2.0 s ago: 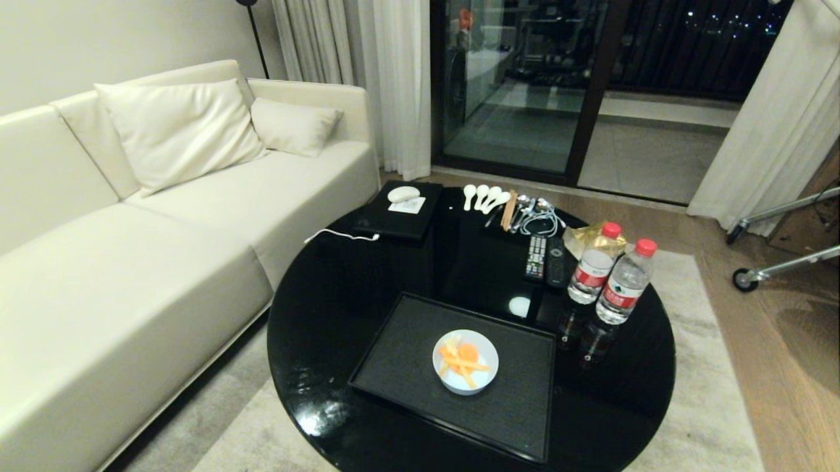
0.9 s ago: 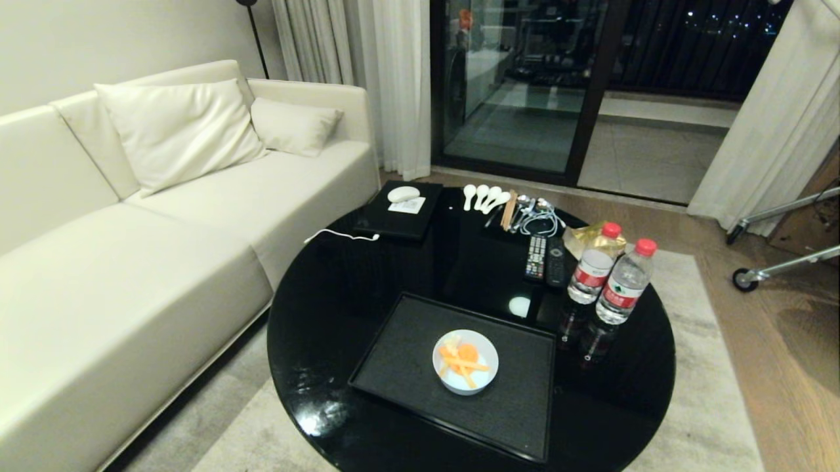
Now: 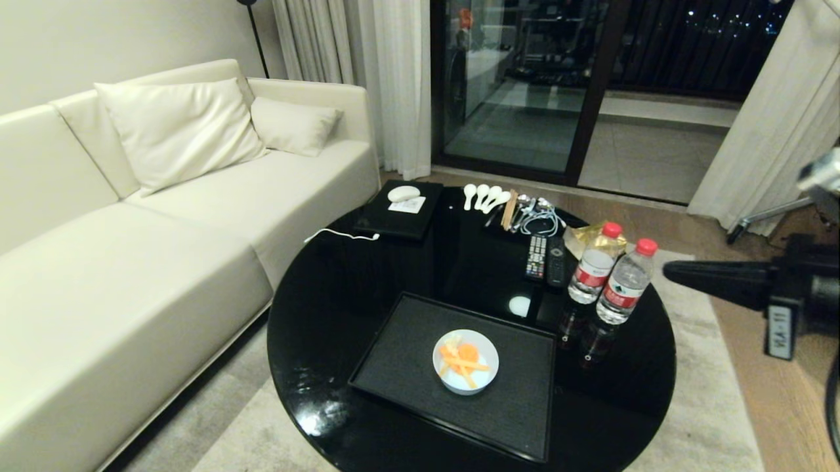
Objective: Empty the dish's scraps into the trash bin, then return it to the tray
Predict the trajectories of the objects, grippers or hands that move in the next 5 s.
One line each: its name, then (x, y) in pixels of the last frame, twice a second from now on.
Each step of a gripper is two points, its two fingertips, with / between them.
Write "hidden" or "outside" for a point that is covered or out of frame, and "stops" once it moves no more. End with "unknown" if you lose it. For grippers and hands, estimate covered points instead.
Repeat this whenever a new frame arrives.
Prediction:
robot's right gripper: (662, 269)/(662, 268) (553, 293)/(554, 293) (504, 322)/(520, 320) (489, 344)/(528, 337) (480, 343)/(527, 338) (484, 352)/(534, 344) (483, 348)/(533, 340) (486, 351)/(536, 343) (487, 356)/(536, 347) (492, 359)/(527, 352) (505, 359)/(508, 358)

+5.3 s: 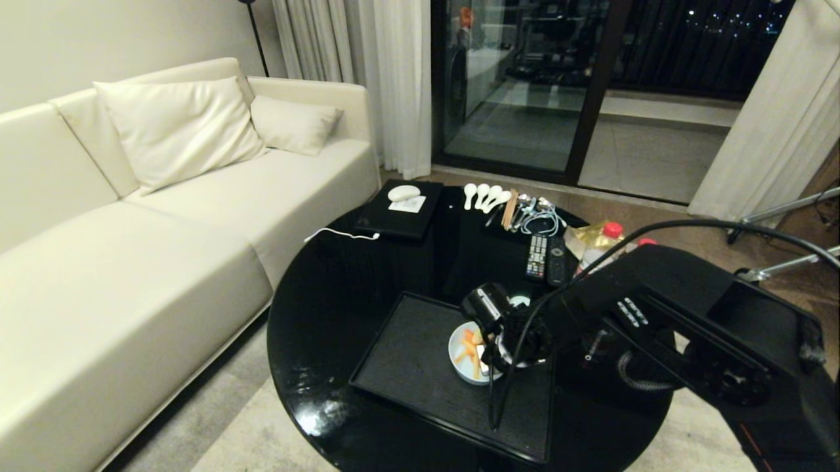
light blue bowl: (479, 353) (479, 356) (495, 354) (530, 342) (599, 346) (684, 399) (734, 448) (751, 467) stops
orange and yellow food scraps: (475, 351) (476, 354) (492, 353) (528, 340) (597, 344) (681, 394) (730, 443) (746, 463) stops
robot's right gripper: (503, 360)/(507, 359) (504, 356)/(507, 355) (522, 350)/(525, 350) (557, 343)/(560, 343) (626, 352)/(629, 353) (731, 417)/(735, 419) outside outside stops

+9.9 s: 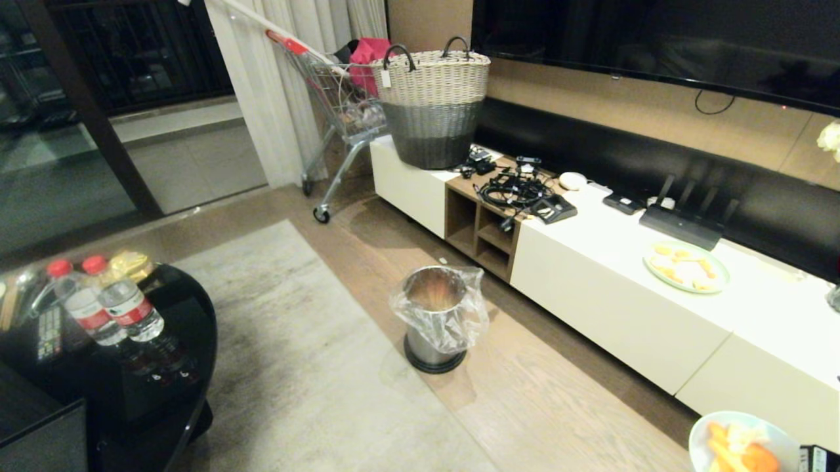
robot's right gripper: outside outside outside outside outside outside outside outside outside stops

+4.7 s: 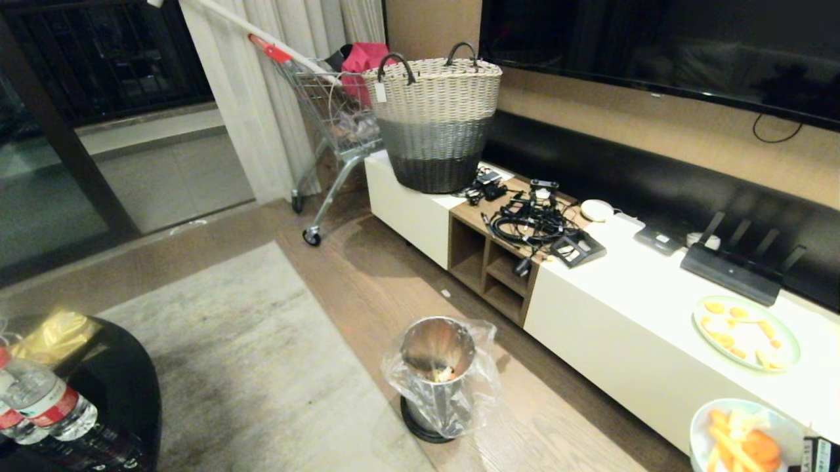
light blue bowl: (749, 450) (749, 452) (743, 454) (737, 446) (735, 446) (724, 415) (714, 396) (683, 353) (624, 296) (548, 242) (496, 208)
orange and yellow food scraps: (743, 446) (744, 448) (738, 450) (732, 442) (730, 442) (717, 410) (702, 385) (672, 345) (616, 292) (542, 238) (492, 202)
robot's right gripper: outside outside outside (780, 466)/(784, 468) (778, 465)/(782, 467) (758, 428)/(761, 429) (742, 402)/(746, 403) (720, 366)/(723, 367) (649, 299)/(652, 299) (565, 236)/(567, 237) (518, 206)/(520, 206)

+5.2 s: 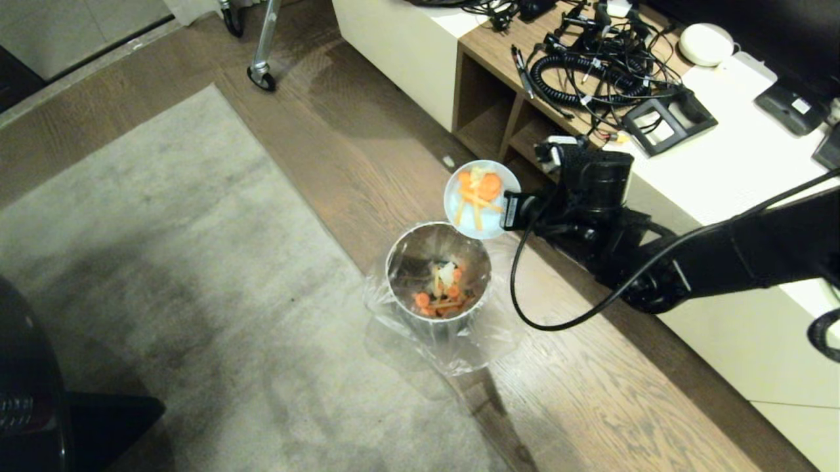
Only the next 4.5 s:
light blue bowl: (483, 199) (471, 192) (456, 205) (442, 219) (448, 224) (458, 223) (452, 210) (441, 196) (430, 183) (421, 163)
orange and yellow food scraps: (479, 193) (466, 184) (454, 206) (442, 229) (449, 233) (458, 230) (454, 218) (444, 205) (434, 193) (427, 179)
robot's right gripper: (506, 194)/(509, 194) (494, 177)/(497, 176) (486, 178)/(489, 177) (466, 195)/(469, 193) (458, 209)/(461, 208) (476, 195)/(478, 193) (469, 184)/(471, 182) (455, 165)/(457, 163) (447, 151)/(449, 148) (437, 130)/(439, 127)

